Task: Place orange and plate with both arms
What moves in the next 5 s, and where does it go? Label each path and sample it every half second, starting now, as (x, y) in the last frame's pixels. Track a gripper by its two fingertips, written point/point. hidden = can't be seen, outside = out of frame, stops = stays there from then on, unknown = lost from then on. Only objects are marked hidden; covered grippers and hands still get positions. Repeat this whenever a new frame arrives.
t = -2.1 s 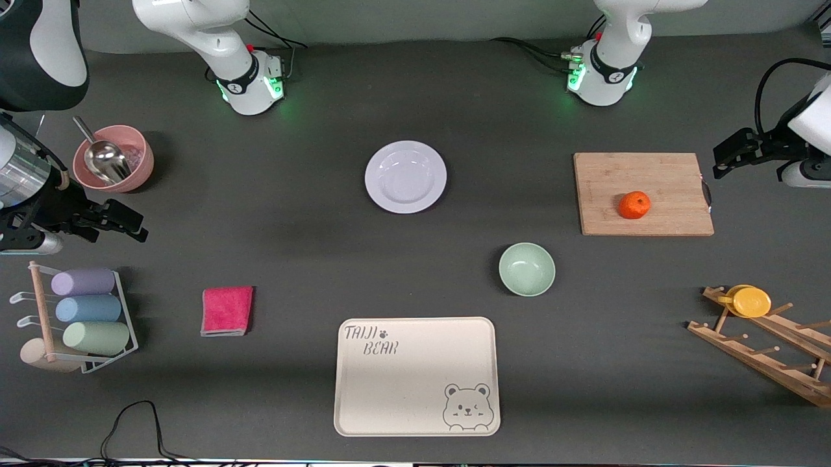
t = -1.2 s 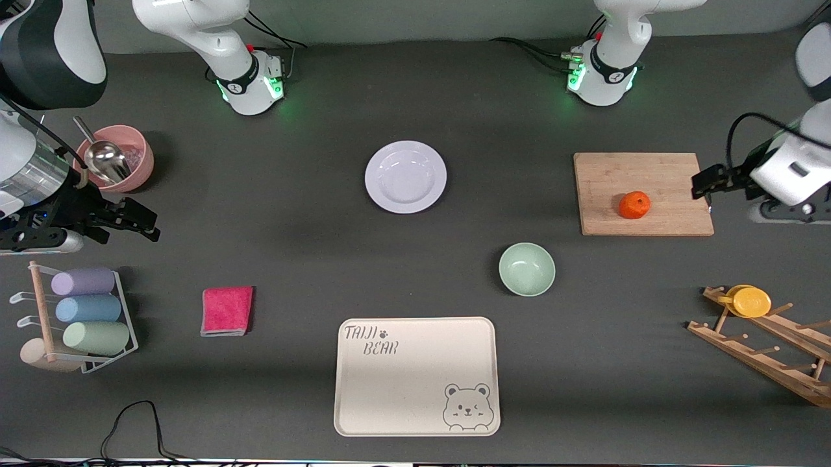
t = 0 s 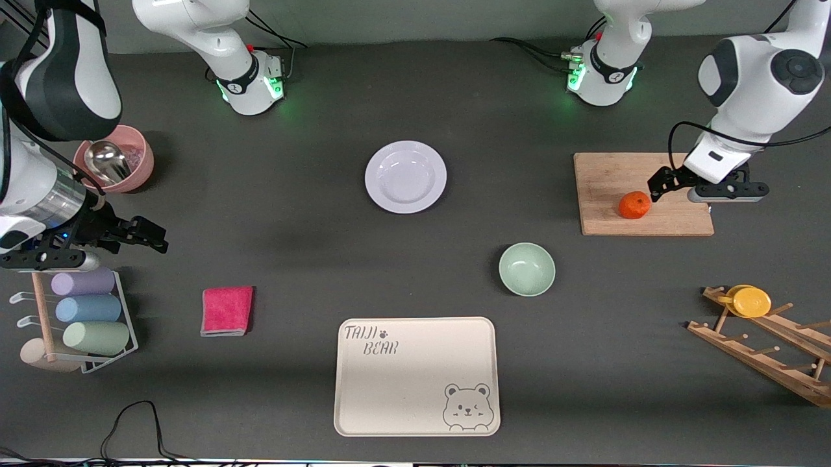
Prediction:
robot's left gripper: (654, 199)/(695, 198) (640, 198)/(678, 197) (631, 203)/(667, 203) (623, 211)/(658, 211) (621, 210)/(654, 209) (618, 209)/(651, 208) (622, 210)/(646, 210) (616, 202)/(642, 203) (556, 187)/(583, 183) (461, 189)/(486, 178) (419, 191)/(440, 178)
robot's right gripper: (119, 250)/(164, 249) (159, 262)/(190, 266) (208, 289)/(226, 297) (243, 281)/(258, 285) (252, 278)/(263, 283) (262, 278)/(256, 289) (262, 271)/(251, 285) (278, 243)/(272, 244) (279, 238)/(275, 240) (278, 241)/(276, 242) (285, 241)/(286, 238)

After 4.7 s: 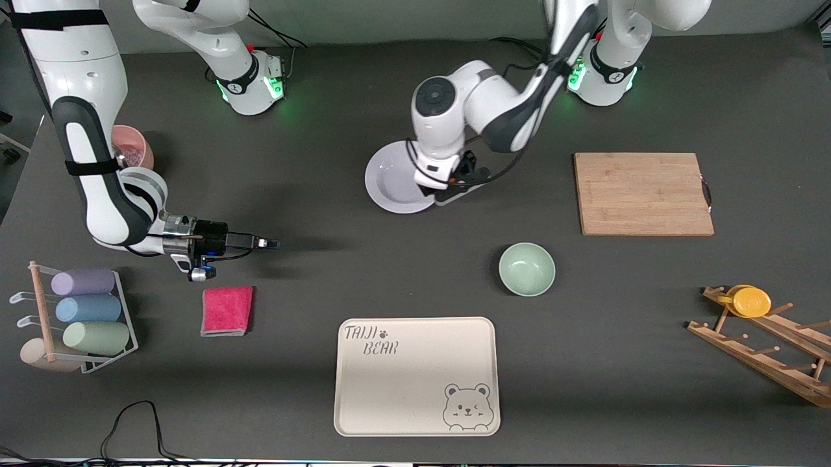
robot's left gripper: (434, 193)/(457, 181) (415, 195)/(434, 180) (412, 196)/(427, 178) (407, 190)/(422, 173) (402, 190)/(424, 167) (450, 188)/(484, 167) (569, 204)/(619, 196) (646, 216)/(699, 212) (646, 214)/(696, 212) (660, 212)/(710, 211) (660, 212)/(709, 211)
robot's right gripper: (280, 245)/(279, 244) (289, 230)/(291, 226) (298, 201)/(299, 196) (304, 192)/(306, 187) (316, 195)/(317, 192) (329, 201)/(332, 199) (340, 207)/(344, 203) (369, 200)/(374, 193) (374, 198)/(382, 184) (374, 199)/(382, 183) (379, 197)/(382, 191)

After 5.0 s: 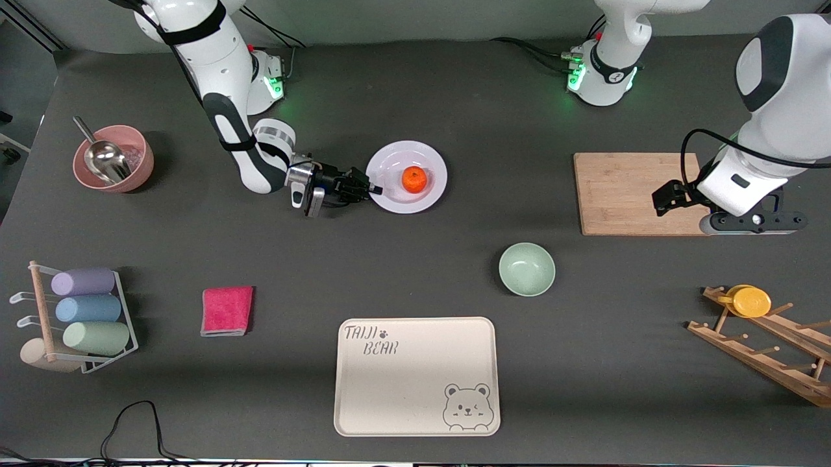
orange: (414, 180) (417, 180) (419, 189) (416, 233) (411, 292) (402, 357) (406, 384) (421, 376) stops
lavender plate: (405, 176) (408, 176) (410, 185) (406, 228) (400, 285) (393, 348) (399, 374) (414, 367) stops
robot's right gripper: (379, 197)/(382, 191) (381, 194)/(382, 193) (383, 200)/(383, 199) (373, 239)/(373, 238) (361, 306)/(361, 306) (343, 381)/(343, 381) (362, 389)/(362, 390) (377, 380)/(378, 380) (376, 381)/(378, 382) (365, 382)/(371, 384) (336, 400)/(345, 399)

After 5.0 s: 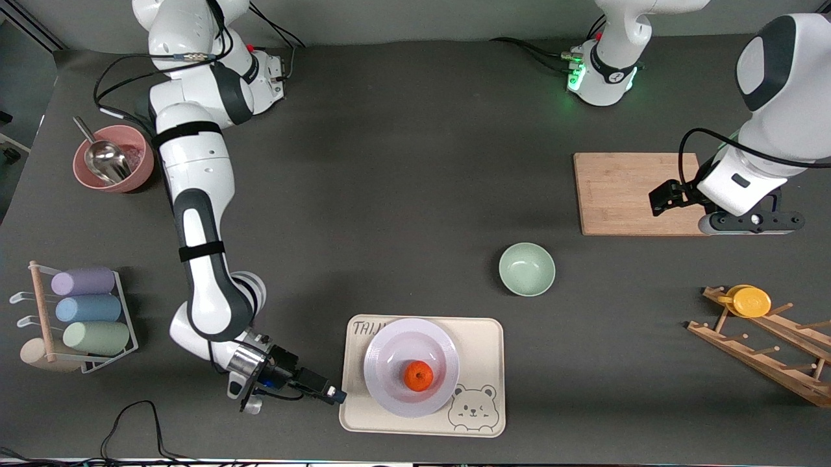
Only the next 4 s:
robot's left gripper: (656, 212)/(704, 211) (655, 212)/(704, 211) (654, 211)/(702, 211) (653, 211)/(701, 211) (653, 211)/(701, 211) (653, 211)/(701, 211) (654, 210)/(702, 210) (662, 214)/(711, 213) (695, 204)/(748, 201)
robot's right gripper: (336, 400)/(345, 399) (291, 390)/(314, 382) (239, 351)/(271, 338) (172, 283)/(213, 274) (123, 233)/(168, 227) (99, 218)/(146, 214) (79, 209)/(125, 207) (88, 205)/(135, 201) (91, 205)/(138, 201)

